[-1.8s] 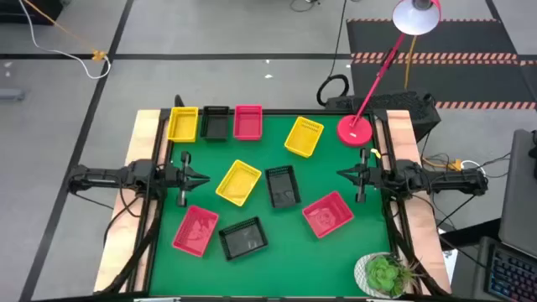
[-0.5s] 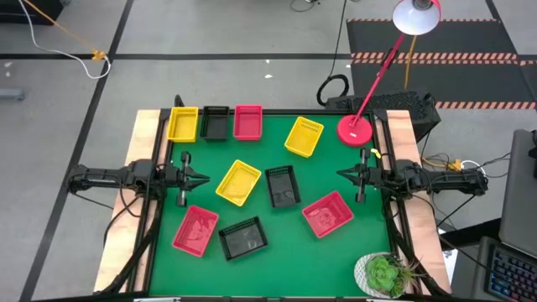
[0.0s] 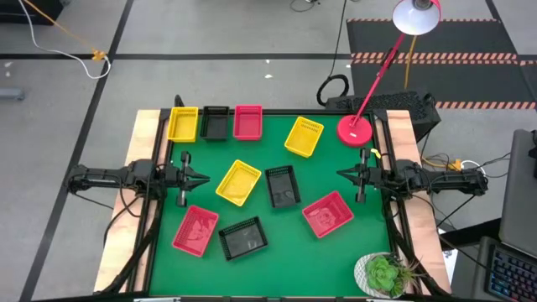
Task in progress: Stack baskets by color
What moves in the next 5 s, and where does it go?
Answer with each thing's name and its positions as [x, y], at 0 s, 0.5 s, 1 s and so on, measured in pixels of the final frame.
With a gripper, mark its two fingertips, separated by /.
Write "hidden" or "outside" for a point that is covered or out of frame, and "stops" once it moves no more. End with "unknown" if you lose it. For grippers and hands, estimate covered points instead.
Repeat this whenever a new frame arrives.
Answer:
robot's left gripper: [210, 179]/[210, 182] [210, 179]/[210, 182] [210, 179]/[210, 182] [210, 179]/[210, 182] [210, 179]/[210, 182] [210, 179]/[209, 181] [210, 179]/[209, 181] [201, 166]/[201, 167] [192, 142]/[192, 142] [208, 143]/[208, 143] [235, 170]/[235, 170]
robot's right gripper: [337, 173]/[337, 173] [337, 173]/[337, 173] [337, 173]/[337, 173] [339, 171]/[339, 171] [344, 163]/[344, 163] [352, 147]/[352, 147] [353, 137]/[353, 137] [352, 137]/[352, 137] [352, 137]/[352, 137] [349, 140]/[349, 140] [340, 146]/[340, 146]

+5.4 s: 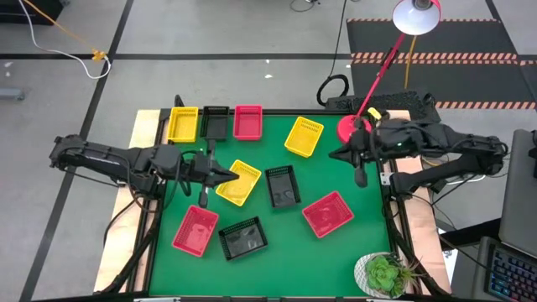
pink basket: [328, 214] [328, 214] [328, 214] [328, 214] [328, 214] [326, 214] [324, 214] [313, 211] [300, 197] [287, 168] [274, 139]
robot's right gripper: [329, 157]/[329, 157] [331, 176]/[331, 176] [333, 186]/[333, 184] [331, 197]/[330, 189] [328, 201]/[326, 194] [329, 200]/[328, 196] [332, 198]/[332, 197] [328, 197]/[328, 197] [310, 196]/[310, 196] [296, 171]/[296, 171] [290, 142]/[290, 142]

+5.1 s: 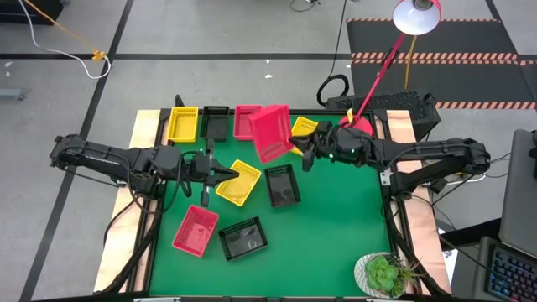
pink basket: [272, 133] [273, 106] [261, 100] [247, 92] [246, 94] [248, 104] [248, 110] [249, 112] [251, 114] [250, 121] [249, 124]
robot's right gripper: [290, 136]/[290, 136] [291, 109]/[291, 109] [273, 114]/[274, 114] [261, 101]/[261, 101] [261, 105]/[261, 105] [262, 115]/[262, 115] [260, 122]/[260, 122] [262, 125]/[263, 125] [263, 126]/[263, 126] [262, 126]/[264, 126] [260, 130]/[262, 130]

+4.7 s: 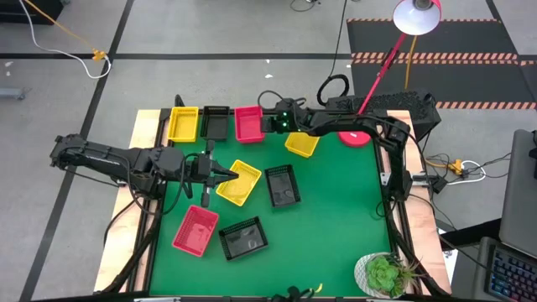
robot's left gripper: [239, 175]/[239, 177] [239, 176]/[239, 178] [239, 174]/[239, 175] [239, 173]/[239, 175] [239, 173]/[239, 175] [239, 173]/[239, 175] [239, 173]/[239, 175] [239, 171]/[239, 173] [238, 174]/[238, 176] [225, 191]/[225, 192] [220, 185]/[221, 187]
robot's right gripper: [262, 126]/[264, 126] [263, 132]/[264, 132] [268, 136]/[268, 136] [264, 135]/[264, 135] [264, 136]/[264, 136] [263, 137]/[263, 137] [269, 139]/[269, 139] [292, 150]/[292, 150] [303, 172]/[303, 172] [309, 183]/[309, 183] [309, 183]/[309, 183]

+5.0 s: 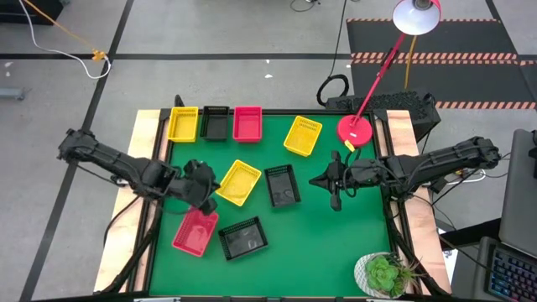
yellow basket: [238, 183] [238, 183] [238, 183] [238, 183] [238, 183] [237, 183] [237, 183] [237, 182] [235, 174] [229, 159] [213, 127]
robot's left gripper: [220, 185]/[221, 187] [222, 173]/[227, 178] [222, 171]/[231, 178] [222, 171]/[231, 177] [222, 171]/[231, 178] [224, 174]/[228, 177] [226, 175]/[228, 176] [227, 174]/[227, 174] [225, 167]/[226, 168] [219, 154]/[220, 155] [199, 119]/[199, 119]

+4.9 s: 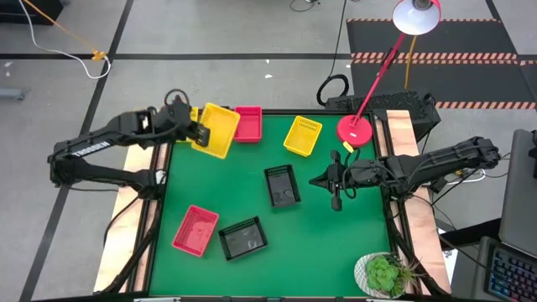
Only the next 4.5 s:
yellow basket: [216, 130] [201, 114] [195, 115] [189, 115] [184, 114] [183, 115] [183, 118] [183, 123] stops
robot's left gripper: [202, 124]/[203, 124] [187, 110]/[187, 110] [172, 102]/[172, 102] [173, 111]/[174, 111] [169, 113]/[170, 113] [170, 114]/[171, 114] [169, 115]/[170, 115] [170, 117]/[172, 117] [169, 117]/[172, 117] [175, 114]/[181, 114]

